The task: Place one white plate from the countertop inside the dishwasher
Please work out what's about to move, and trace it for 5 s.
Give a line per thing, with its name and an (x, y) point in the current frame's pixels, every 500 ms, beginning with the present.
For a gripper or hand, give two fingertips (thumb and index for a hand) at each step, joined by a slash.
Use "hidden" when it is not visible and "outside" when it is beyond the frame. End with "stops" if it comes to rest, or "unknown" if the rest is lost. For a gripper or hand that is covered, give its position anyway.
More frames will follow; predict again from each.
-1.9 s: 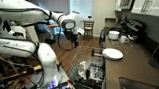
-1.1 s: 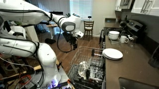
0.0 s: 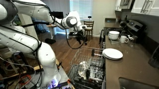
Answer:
gripper: (86, 45)/(81, 44) (94, 45)/(88, 46) (95, 45)/(89, 46) (100, 44)/(93, 46) (103, 43)/(97, 46) (107, 45)/(101, 48) (107, 46)/(101, 48) (108, 47)/(102, 49) (109, 47)/(103, 50) (109, 47)/(103, 50) (110, 48)/(104, 51)

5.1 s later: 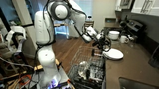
white plate: (114, 54) (114, 54) (115, 54) (115, 54) (116, 54) stops
gripper: (110, 48)/(104, 51) (110, 48)/(104, 51) (111, 48)/(105, 51) (111, 48)/(105, 51) (111, 49)/(106, 51) (111, 50)/(107, 52) (110, 51)/(108, 52) (108, 49)/(106, 50) (108, 49)/(106, 50) (109, 49)/(106, 51) (109, 50)/(107, 51)

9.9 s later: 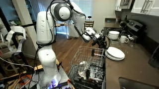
white plate: (116, 52) (115, 52) (115, 52) (115, 53) (115, 53) (115, 53) (115, 53) (115, 52) (114, 52) (113, 51) (113, 51)
gripper: (108, 49)/(107, 49) (107, 49)/(107, 49) (107, 50)/(106, 50) (106, 50)/(106, 50) (107, 50)/(105, 51) (107, 50)/(105, 51) (107, 50)/(106, 51) (107, 50)/(106, 50) (106, 49)/(106, 49) (106, 48)/(106, 48) (105, 47)/(105, 48)

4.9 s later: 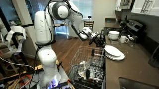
white plate: (113, 51) (112, 50) (110, 48) (109, 48) (107, 48) (105, 48) (103, 48) (101, 47) (99, 46) (96, 46) (94, 47)
gripper: (105, 47)/(105, 48) (104, 47)/(104, 47) (103, 46)/(102, 46) (102, 44)/(102, 44) (100, 46)/(100, 46) (98, 46)/(97, 46) (96, 46)/(96, 46) (94, 45)/(94, 46) (93, 44)/(93, 45) (89, 45)/(89, 45) (88, 44)/(87, 44)

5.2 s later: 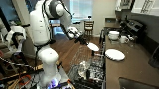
white plate: (93, 47) (91, 48) (88, 51) (86, 53) (85, 53) (85, 52) (85, 53) (84, 54) (82, 55) (80, 56) (80, 59)
human hand: (3, 54)/(2, 56) (3, 54)/(2, 56) (3, 54)/(2, 57) (4, 54)/(3, 57) (5, 53)/(4, 57) (7, 53)/(6, 56) (8, 52)/(6, 56) (8, 52)/(7, 55) (9, 53)/(8, 56) stops
gripper: (87, 45)/(87, 45) (87, 45)/(87, 45) (85, 47)/(85, 47) (83, 49)/(83, 49) (84, 49)/(83, 49) (84, 48)/(83, 48) (82, 49)/(82, 49) (83, 49)/(83, 49) (80, 50)/(80, 50) (79, 52)/(79, 52) (79, 54)/(79, 54)

